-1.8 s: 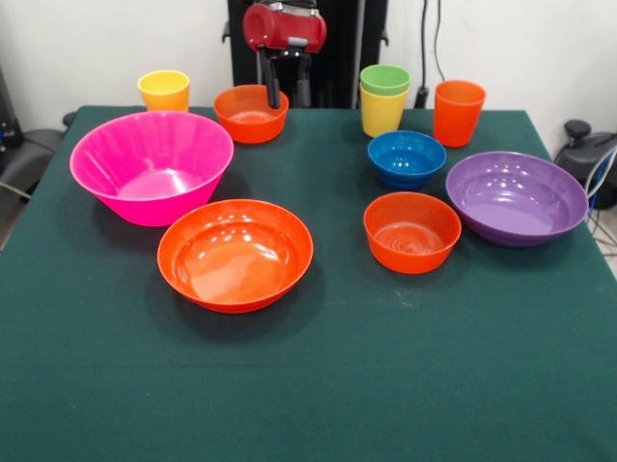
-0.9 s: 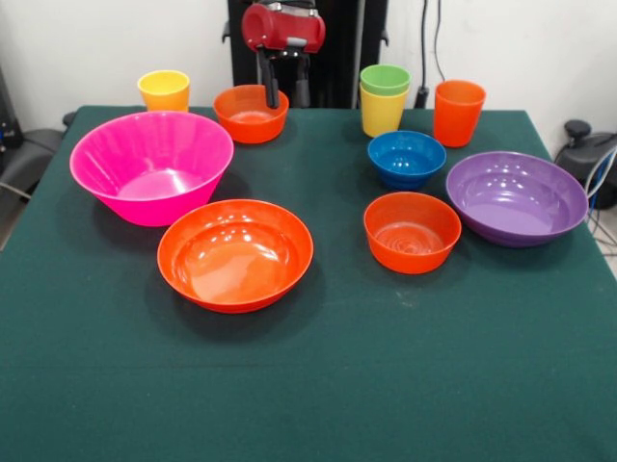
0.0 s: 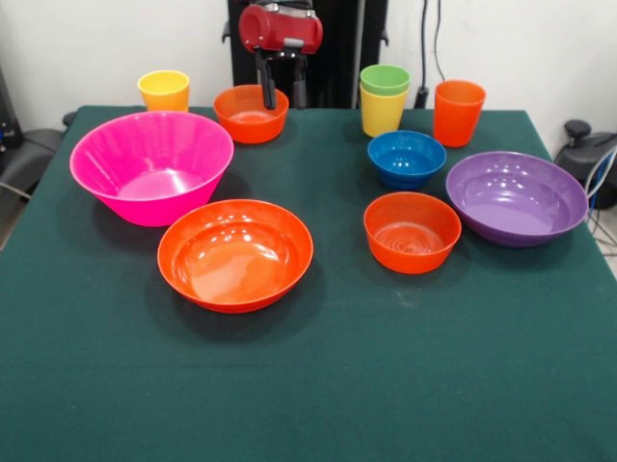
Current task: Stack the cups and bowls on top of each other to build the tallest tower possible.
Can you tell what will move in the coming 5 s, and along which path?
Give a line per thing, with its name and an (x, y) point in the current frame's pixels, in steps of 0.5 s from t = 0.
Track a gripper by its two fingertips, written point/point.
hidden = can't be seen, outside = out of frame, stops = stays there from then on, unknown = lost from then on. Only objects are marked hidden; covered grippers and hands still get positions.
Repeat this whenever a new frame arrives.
gripper: (299, 108)/(277, 107) (299, 108)/(277, 107) (301, 109)/(278, 109) (301, 109)/(279, 109) (303, 111)/(281, 111) (315, 117)/(292, 118) (336, 124)/(314, 127) (349, 127)/(328, 130) stops

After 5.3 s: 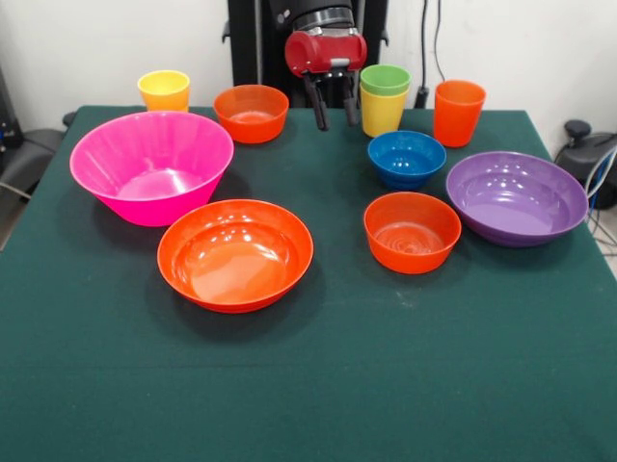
small blue bowl: (406, 160) (406, 160) (406, 160) (406, 160) (406, 160) (406, 160) (406, 160) (402, 157) (395, 148) (389, 143) (387, 142)
gripper: (352, 125)/(330, 128) (351, 126)/(329, 129) (353, 137)/(331, 140) (358, 143)/(336, 145) (372, 139)/(353, 144) (382, 141)/(363, 147) (382, 145)/(362, 152) (384, 152)/(365, 158) (380, 154)/(361, 160) (375, 154)/(356, 161) (374, 155)/(355, 161)

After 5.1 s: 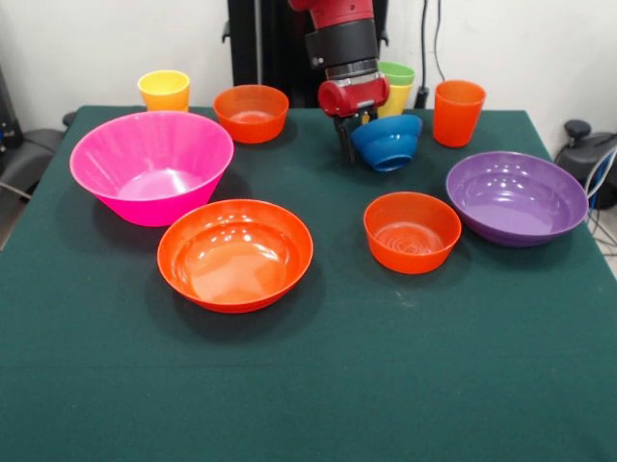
small blue bowl: (387, 142) (391, 141) (392, 141) (393, 141) (364, 103) (351, 90) (346, 96) (334, 100) (308, 98) (292, 102) (288, 110)
gripper: (374, 155)/(355, 161) (369, 154)/(360, 157) (368, 153)/(362, 155) (368, 151)/(363, 153) (339, 113)/(339, 113) (325, 102)/(325, 102) (319, 108)/(319, 108) (307, 109)/(307, 109) (282, 104)/(282, 104) (268, 107)/(268, 107) (261, 112)/(261, 112)

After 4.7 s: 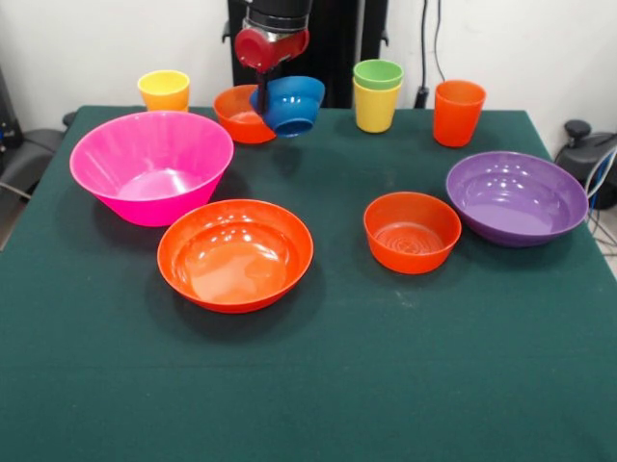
small blue bowl: (288, 105) (287, 114) (299, 132) (322, 143) (353, 141) (365, 138) (364, 138) (359, 145) (353, 152) stops
gripper: (264, 110)/(264, 110) (263, 118)/(263, 118) (271, 136)/(271, 136) (292, 147)/(292, 147) (326, 145)/(326, 145) (337, 147)/(337, 147) (337, 153)/(337, 153) (332, 160)/(332, 160) (328, 167)/(328, 167) (323, 167)/(323, 167) (323, 166)/(323, 166)

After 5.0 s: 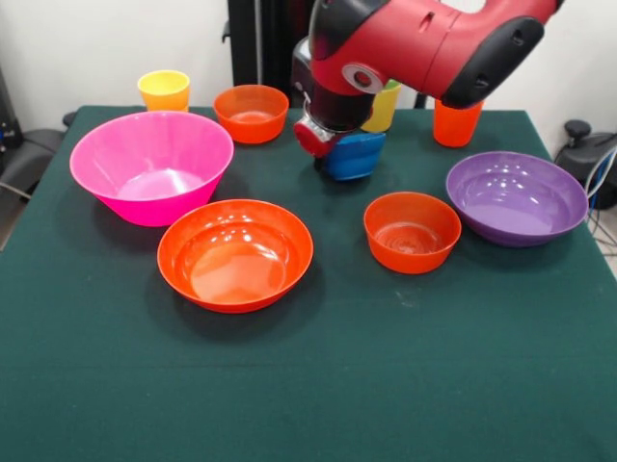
small blue bowl: (352, 155) (346, 153) (330, 150) (326, 154) stops
gripper: (323, 166)/(323, 166) (316, 162)/(316, 162) (302, 159)/(302, 159) (297, 155)/(291, 159) (298, 152)/(279, 166) (298, 153)/(279, 167) (306, 150)/(285, 163) (307, 138)/(283, 151) (270, 134)/(243, 143) (211, 107)/(184, 110) (204, 72)/(176, 71)

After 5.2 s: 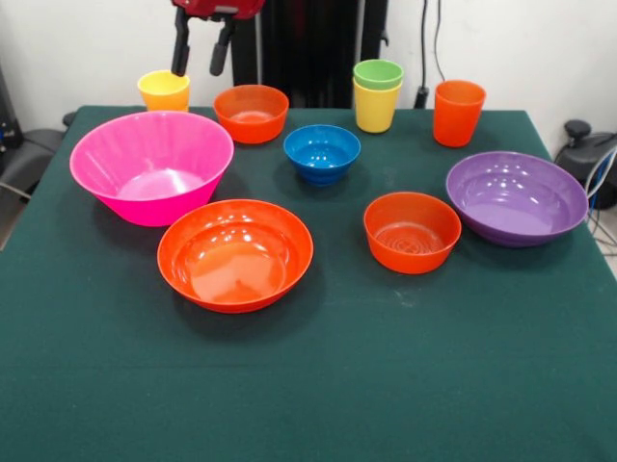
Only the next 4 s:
gripper: (210, 72)/(183, 71) (228, 87)/(202, 89) (239, 99)/(215, 102) (242, 105)/(218, 108) (253, 124)/(228, 127) (259, 132)/(235, 135) (240, 137)/(215, 138) (224, 139)/(199, 139) (224, 144)/(200, 145)

